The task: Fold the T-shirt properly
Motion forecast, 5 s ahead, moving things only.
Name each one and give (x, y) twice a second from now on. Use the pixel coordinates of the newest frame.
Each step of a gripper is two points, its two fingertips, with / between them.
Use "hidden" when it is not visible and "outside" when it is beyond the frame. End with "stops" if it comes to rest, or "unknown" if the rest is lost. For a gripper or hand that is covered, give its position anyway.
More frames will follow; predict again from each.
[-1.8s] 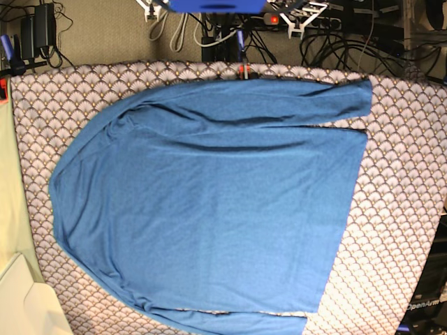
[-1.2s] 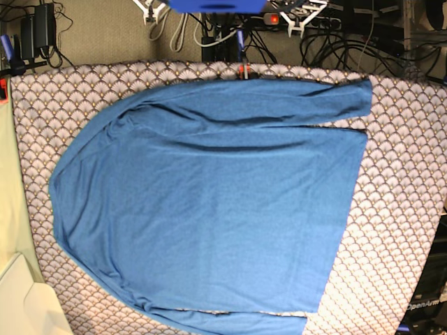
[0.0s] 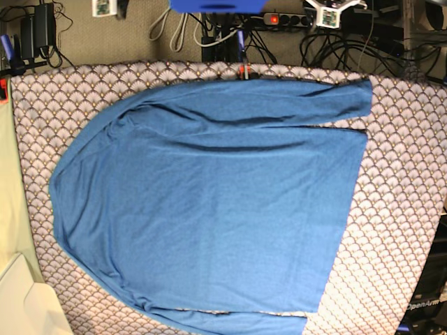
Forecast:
robot's left gripper: (306, 29)/(306, 29) (359, 55)/(329, 53) (385, 75)/(361, 80) (385, 89)/(362, 95) (366, 90)/(342, 95) (356, 91)/(354, 92) (356, 91)/(355, 91) (356, 91)/(354, 91) (355, 91)/(353, 92) (355, 92)/(354, 92) (357, 107)/(355, 107)
robot's right gripper: (123, 19)/(123, 20) (127, 34)/(109, 37) (126, 53)/(108, 56) (126, 53)/(108, 56) (126, 47)/(108, 51) (125, 60)/(106, 64) (132, 95)/(114, 102) (140, 112)/(124, 120) (138, 103)/(122, 111) (133, 105)/(131, 106) (133, 102)/(131, 103)

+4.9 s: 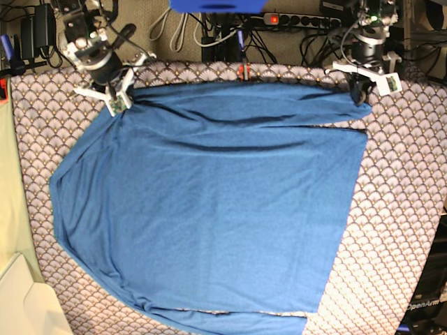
blue long-sleeved T-shirt: (208, 202) (206, 209) (203, 216) stops
robot's left gripper: (356, 103)/(355, 103) (358, 123)/(357, 123) (363, 153)/(362, 154) (369, 167)/(367, 168) (370, 176)/(368, 177) (370, 169)/(353, 175) (378, 168)/(355, 176) (379, 144)/(358, 153) (366, 146)/(345, 154) (357, 150)/(356, 150) (358, 150)/(357, 151)
robot's right gripper: (132, 99)/(130, 100) (121, 118)/(119, 119) (119, 141)/(117, 142) (124, 161)/(122, 161) (125, 163)/(123, 164) (125, 161)/(123, 162) (131, 158)/(117, 164) (135, 141)/(117, 148) (136, 133)/(118, 141) (146, 132)/(128, 139) (150, 133)/(132, 139)

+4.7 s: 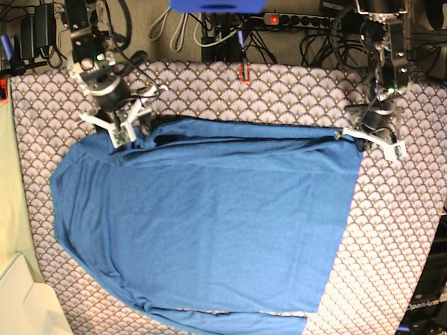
blue long-sleeved T-shirt: (203, 218) (203, 218) (203, 218) (203, 217) (204, 215) (206, 211) (208, 201) (211, 191) (214, 181) (215, 181) (213, 189)
robot's left gripper: (358, 150)/(357, 151) (358, 150)/(357, 151) (358, 150)/(357, 150) (358, 151)/(357, 151) (358, 151)/(357, 152) (365, 138)/(364, 139) (372, 131)/(371, 131) (370, 109)/(369, 109) (390, 101)/(389, 101) (391, 106)/(390, 106) (394, 127)/(393, 127)
robot's right gripper: (148, 133)/(130, 140) (154, 136)/(136, 142) (158, 134)/(140, 140) (153, 127)/(144, 131) (152, 120)/(150, 121) (151, 105)/(149, 106) (153, 86)/(150, 87) (146, 71)/(144, 72) (148, 66)/(146, 67) (149, 76)/(147, 77) (147, 98)/(145, 98)

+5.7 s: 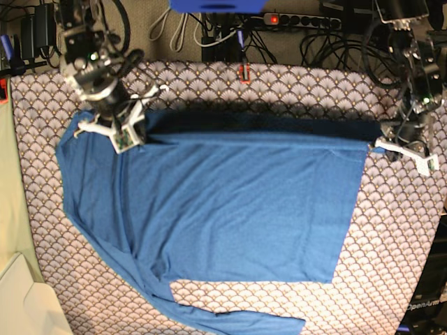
robot's left gripper: (390, 160)/(389, 160) (391, 166)/(390, 167) (387, 176)/(387, 177) (378, 189)/(377, 190) (377, 184)/(376, 185) (388, 185)/(365, 194) (378, 152)/(355, 159) (375, 136)/(352, 144) (364, 142)/(361, 144) stops
robot's right gripper: (144, 141)/(142, 142) (154, 149)/(151, 150) (150, 158)/(148, 159) (150, 161)/(148, 162) (146, 165)/(144, 166) (154, 160)/(135, 170) (121, 153)/(102, 160) (121, 149)/(102, 157) (93, 143)/(74, 149) (96, 122)/(78, 129) (94, 125)/(77, 131)

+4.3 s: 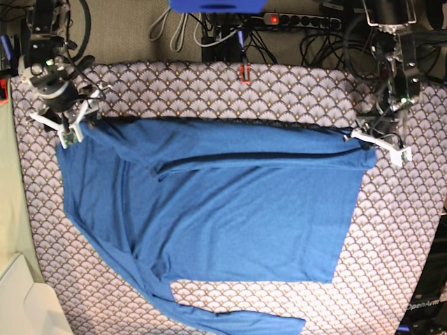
blue long-sleeved T-shirt: (209, 204) (209, 204) (209, 204) (209, 204) (210, 203) (211, 198) (213, 189) (215, 177) (216, 172) (217, 169) (218, 167)
robot's left gripper: (364, 144)/(362, 145) (364, 146)/(362, 147) (365, 146)/(363, 147) (366, 146)/(364, 147) (368, 143)/(366, 144) (373, 147)/(371, 147) (378, 136)/(375, 137) (381, 124)/(378, 124) (380, 114)/(378, 114) (385, 112)/(382, 112) (385, 100)/(383, 100)
robot's right gripper: (95, 126)/(76, 133) (98, 118)/(80, 125) (92, 127)/(75, 133) (89, 128)/(87, 129) (84, 128)/(82, 129) (91, 106)/(89, 108) (91, 93)/(89, 94) (86, 82)/(84, 83) (82, 78)/(81, 79) stops

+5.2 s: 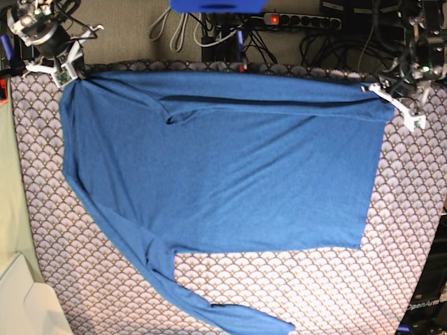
robot's left gripper: (382, 99)/(379, 99) (384, 98)/(372, 99) (384, 100)/(372, 102) (400, 142)/(388, 144) (398, 190)/(386, 194) (383, 220)/(371, 222) (368, 241)/(356, 242) (370, 242)/(358, 243) (373, 242)/(355, 243) (368, 242)/(350, 243) (361, 242)/(343, 243)
robot's right gripper: (86, 76)/(83, 77) (91, 72)/(77, 80) (81, 76)/(67, 84) (71, 122)/(56, 130) (90, 192)/(75, 199) (114, 223)/(101, 230) (114, 245)/(96, 247) (104, 223)/(87, 225) (105, 224)/(88, 225) (118, 228)/(100, 230) (116, 222)/(99, 225)

